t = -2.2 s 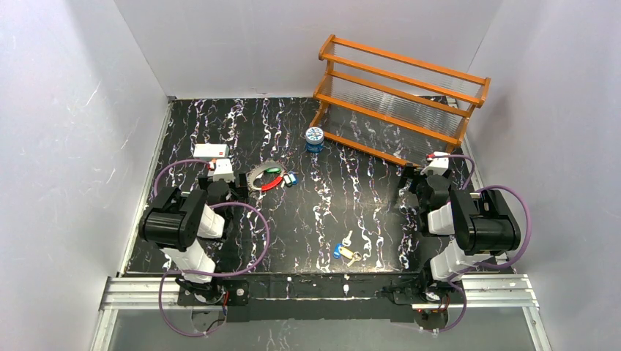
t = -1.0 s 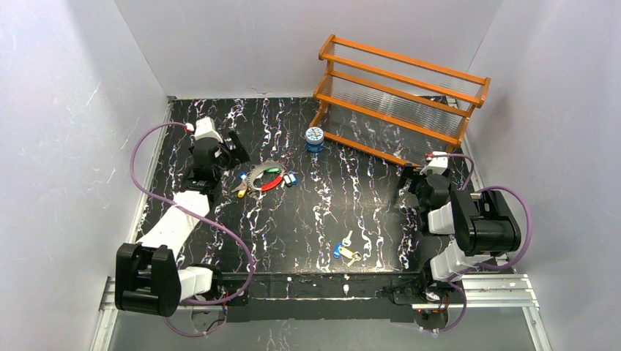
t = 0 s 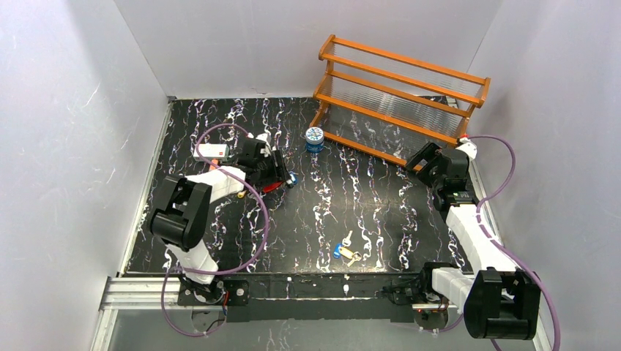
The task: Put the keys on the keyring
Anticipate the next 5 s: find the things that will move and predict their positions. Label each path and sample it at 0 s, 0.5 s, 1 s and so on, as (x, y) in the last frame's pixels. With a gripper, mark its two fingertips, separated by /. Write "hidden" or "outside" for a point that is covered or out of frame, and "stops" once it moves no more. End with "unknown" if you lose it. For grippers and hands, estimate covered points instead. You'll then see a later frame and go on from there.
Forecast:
large metal keyring with red handle and tagged keys: (266, 178) (266, 179) (271, 193) (278, 208) (278, 208) (278, 208) (284, 208) (287, 208) (288, 210) (288, 213) (289, 216)
robot's left gripper: (277, 181)/(289, 177) (276, 180)/(290, 177) (287, 208)/(300, 207) (280, 195)/(296, 191) (245, 212)/(259, 205) (252, 222)/(262, 216) (265, 208)/(272, 204) (259, 203)/(271, 198) (260, 219)/(270, 213) (270, 209)/(276, 205) (271, 199)/(284, 194)
robot's right gripper: (410, 158)/(430, 174) (391, 165)/(410, 177) (374, 172)/(390, 180) (338, 182)/(355, 182) (304, 187)/(317, 185) (296, 195)/(302, 194) (305, 210)/(306, 210) (308, 210)/(314, 208) (294, 191)/(304, 188) (303, 207)/(305, 207) (305, 218)/(312, 215)

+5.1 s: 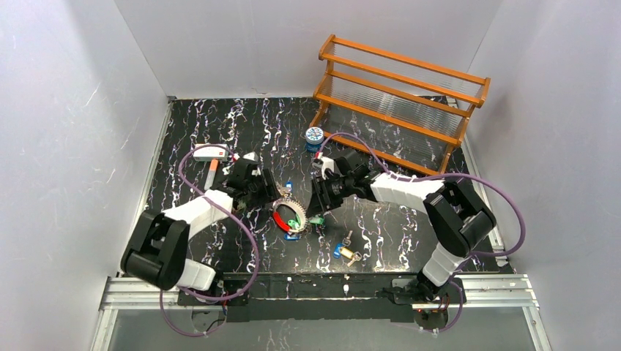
robot's left gripper: (267, 201)/(280, 196) (270, 221)/(278, 215) (281, 207)/(285, 204) (276, 208)/(284, 204) (279, 218)/(285, 214) (281, 219)/(285, 216) (282, 220)/(285, 218) (279, 221)/(284, 218) (272, 214)/(279, 211) (269, 220)/(283, 213) (269, 222)/(283, 215)
robot's right gripper: (306, 214)/(314, 212) (302, 205)/(310, 204) (304, 224)/(306, 224) (303, 221)/(311, 220) (305, 217)/(313, 217) (311, 204)/(319, 203) (303, 200)/(307, 200) (306, 193)/(312, 192) (313, 218)/(320, 219) (300, 200)/(306, 200) (306, 218)/(315, 213)

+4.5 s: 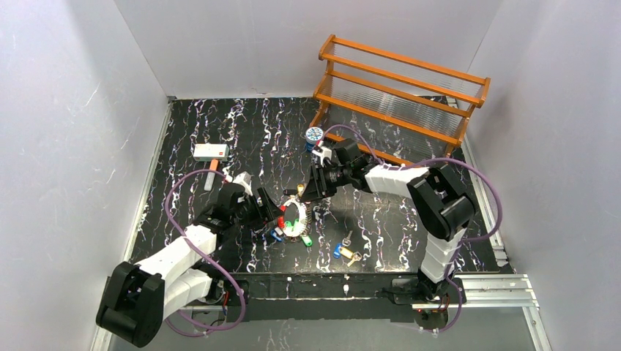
robot's left gripper: (269, 220)/(283, 213) (269, 222)/(283, 215) (269, 223)/(283, 216) (270, 223)/(282, 216) (272, 222)/(280, 217) (273, 222)/(281, 217) (278, 222)/(283, 219) (278, 216)/(282, 214) (274, 211)/(279, 209) (289, 216)/(292, 215) (293, 224)/(295, 223)
robot's right gripper: (300, 200)/(306, 199) (306, 220)/(315, 214) (306, 232)/(318, 221) (305, 229)/(312, 222) (308, 225)/(309, 223) (314, 207)/(319, 204) (307, 216)/(314, 212) (304, 224)/(306, 223) (306, 222)/(308, 220) (304, 231)/(304, 231) (306, 215)/(306, 215)

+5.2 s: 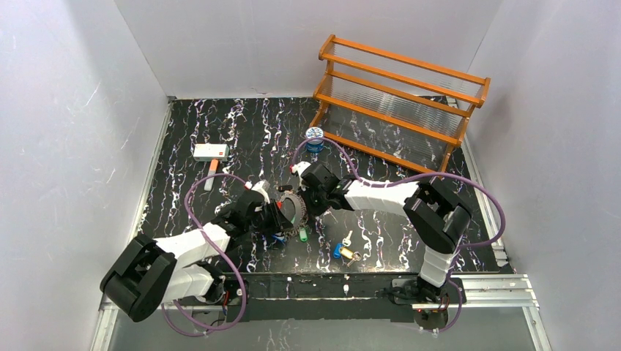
robot's right gripper: (309, 211)/(309, 211) (307, 215)/(311, 212) (299, 231)/(308, 222) (294, 226)/(303, 218) (294, 227)/(302, 219) (297, 221)/(306, 212) (295, 233)/(299, 228) (295, 232)/(302, 224) (295, 230)/(299, 225) (304, 234)/(305, 234) (308, 235)/(312, 230)

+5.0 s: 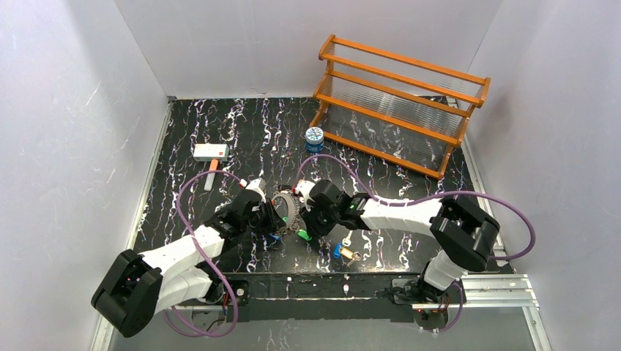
robot's right gripper: (307, 234)/(312, 230) (292, 231)/(301, 222) (297, 225)/(300, 222) (301, 211)/(304, 209) (297, 214)/(302, 210) (296, 216)/(299, 213) (292, 225)/(294, 222) (286, 230)/(288, 228) stops

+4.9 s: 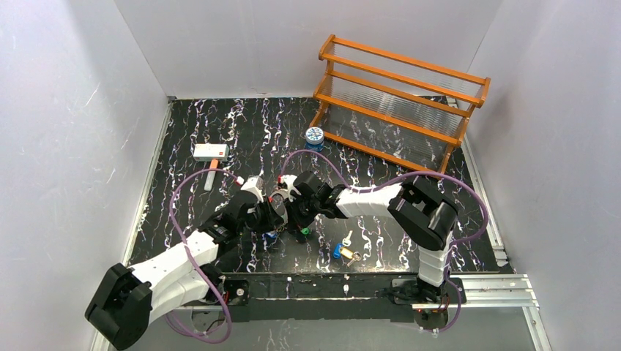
robot's left gripper: (282, 220)/(283, 220) (279, 224)/(282, 223) (279, 225)/(281, 224) (279, 227)/(281, 226) (284, 224)/(285, 224) (278, 221)/(279, 221) (271, 227)/(272, 227) (268, 216)/(270, 216) (257, 216)/(270, 213) (269, 216)/(275, 215) (275, 217)/(277, 216)
robot's right gripper: (288, 228)/(289, 228) (290, 223)/(292, 222) (288, 223)/(292, 220) (285, 231)/(286, 231) (286, 230)/(287, 230) (290, 226)/(290, 225) (288, 225)/(288, 225) (291, 209)/(294, 208) (294, 195)/(302, 192) (292, 209)/(296, 208) (294, 213)/(297, 212)

